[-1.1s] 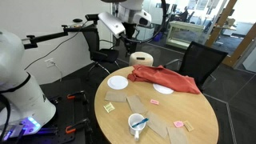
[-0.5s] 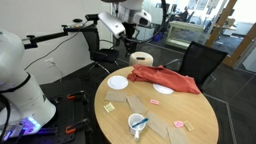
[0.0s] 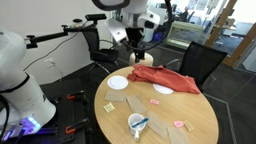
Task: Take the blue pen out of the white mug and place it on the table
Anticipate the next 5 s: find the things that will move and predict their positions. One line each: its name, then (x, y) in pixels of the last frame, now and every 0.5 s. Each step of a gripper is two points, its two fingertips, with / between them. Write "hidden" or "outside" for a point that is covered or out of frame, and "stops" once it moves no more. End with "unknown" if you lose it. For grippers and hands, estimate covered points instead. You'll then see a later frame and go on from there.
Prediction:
gripper: (137, 62)/(129, 51) (147, 74)/(140, 63) (152, 87)/(146, 74) (151, 99)/(146, 85) (150, 107)/(147, 92) (151, 119)/(148, 104) (151, 126)/(148, 110) (151, 124)/(148, 109) (150, 125)/(146, 110) (149, 127)/(145, 113) (147, 124)/(146, 118)

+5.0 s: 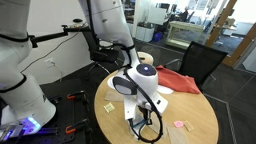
blue pen: (140, 123) (141, 123) (147, 115) (150, 101) (149, 88) (143, 82) (139, 81) (138, 81) (138, 80) (138, 81) (137, 84)
gripper: (147, 124)/(146, 118) (148, 122)/(147, 119) (154, 112)/(154, 110) (158, 96)/(157, 94) (156, 79)/(155, 77) (148, 76)/(147, 74) (144, 76)/(142, 75) (143, 75)/(142, 74) (142, 75)/(141, 74) (142, 79)/(141, 78) (142, 82)/(141, 81)

